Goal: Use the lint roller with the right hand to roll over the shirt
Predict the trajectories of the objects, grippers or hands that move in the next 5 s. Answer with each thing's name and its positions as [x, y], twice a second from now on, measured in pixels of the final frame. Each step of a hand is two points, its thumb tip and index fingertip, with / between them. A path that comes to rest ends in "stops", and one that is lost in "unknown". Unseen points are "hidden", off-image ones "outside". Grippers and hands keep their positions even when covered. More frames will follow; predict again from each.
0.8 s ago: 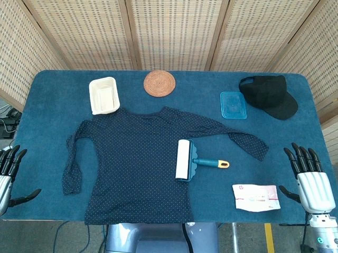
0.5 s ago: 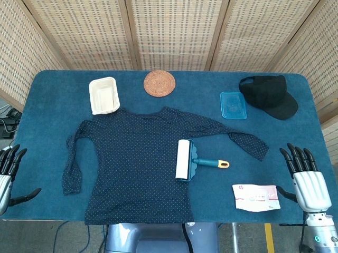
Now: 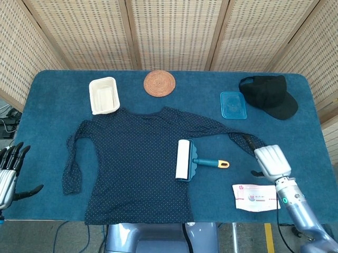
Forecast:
teal lint roller with white roll: [194, 161] [194, 161] [194, 161] [194, 161] [191, 158] [183, 157] [161, 161] [163, 163] [193, 145] [171, 158] [151, 172]
left robot hand: [43, 186]/[30, 146] [43, 183]/[30, 144] [42, 183]/[28, 143] [42, 183]/[28, 143] [42, 182]/[28, 143] [42, 181]/[29, 142] [43, 179]/[30, 140] [41, 178]/[29, 140] [44, 179]/[32, 141] stops
right robot hand: [251, 172]/[243, 135] [219, 170]/[213, 148] [204, 167]/[201, 154] [205, 165]/[203, 157] [202, 162]/[199, 154] [195, 158]/[191, 151] [172, 157]/[167, 151] [176, 156]/[173, 149] [208, 144]/[203, 134] [186, 156]/[180, 145] [167, 170]/[160, 159]

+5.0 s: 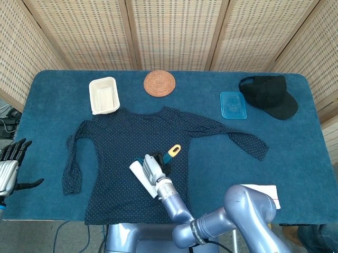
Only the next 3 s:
teal lint roller with white roll: [151, 172] [170, 160] [182, 153] [155, 173] [168, 163] [190, 154] [190, 154]
right robot hand: [167, 170]/[160, 159] [186, 160]/[179, 148] [198, 153]/[191, 142] [172, 172]/[165, 161] [185, 163]/[178, 151] [205, 155]/[200, 142] [222, 134]/[193, 121]

